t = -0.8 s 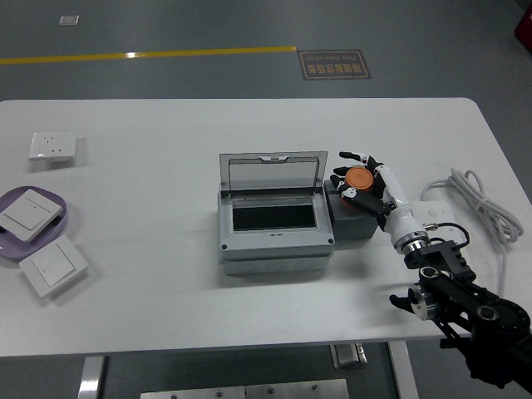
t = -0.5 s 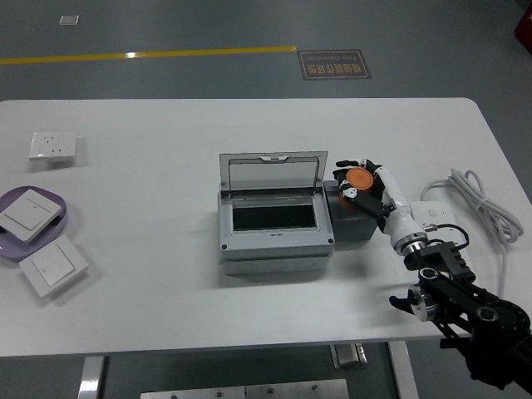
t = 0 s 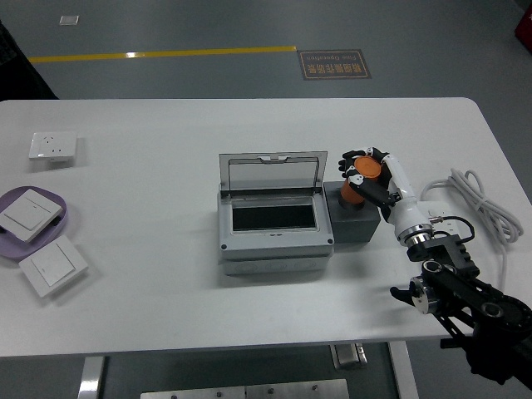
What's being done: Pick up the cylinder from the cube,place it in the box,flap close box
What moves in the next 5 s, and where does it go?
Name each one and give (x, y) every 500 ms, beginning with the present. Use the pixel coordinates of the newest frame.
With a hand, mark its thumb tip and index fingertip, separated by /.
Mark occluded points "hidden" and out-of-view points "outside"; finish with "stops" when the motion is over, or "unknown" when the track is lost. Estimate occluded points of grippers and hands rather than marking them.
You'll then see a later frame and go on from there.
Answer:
orange cylinder: (360, 180) (345, 163) (281, 185) (278, 207) (282, 208) (284, 211) (280, 218) (288, 220) (288, 220) hidden (288, 220)
transparent hinged box lid: (274, 172) (274, 172) (274, 172) (274, 172) (274, 172) (274, 175) (274, 172) (272, 177) (272, 175) (273, 194) (274, 209)
white and black robot hand: (348, 173)/(343, 155) (331, 157)/(323, 137) (253, 185)/(240, 170) (251, 218)/(242, 205) (258, 221)/(247, 206) (263, 223)/(249, 202) (223, 232)/(229, 204) (229, 171)/(232, 153) (248, 163)/(253, 147) (245, 192)/(252, 174) (261, 194)/(260, 175)
human hand on the left: outside outside outside outside (200, 22)/(199, 33) (175, 125)/(175, 135) (235, 152)/(209, 189) (240, 151)/(217, 195) (241, 154)/(217, 195) (239, 152)/(217, 191) (193, 112)/(184, 135)
human hand on the right: outside (165, 11)/(172, 17) (248, 54)/(252, 62) (308, 81)/(308, 89) (319, 102)/(316, 111) (327, 140)/(335, 158) (307, 150)/(333, 183) (296, 142)/(334, 176) (299, 145)/(329, 185) (300, 152)/(329, 183) (268, 120)/(285, 131)

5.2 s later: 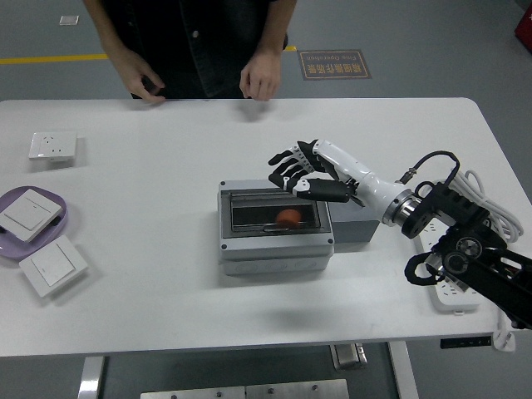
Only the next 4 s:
white and black robot hand: (277, 181)/(269, 163) (345, 138)/(341, 119) (396, 136)/(389, 114) (409, 136)/(403, 117) (414, 136)/(408, 117) (411, 141)/(406, 122) (407, 148)/(404, 131) (396, 148)/(413, 111) (404, 136)/(447, 89)
human hand on the left: (163, 86)/(162, 100) (12, 51)/(10, 57) outside outside outside outside outside outside outside
human hand on the right: (246, 96)/(255, 98) (161, 65)/(169, 71) outside outside outside outside outside outside outside

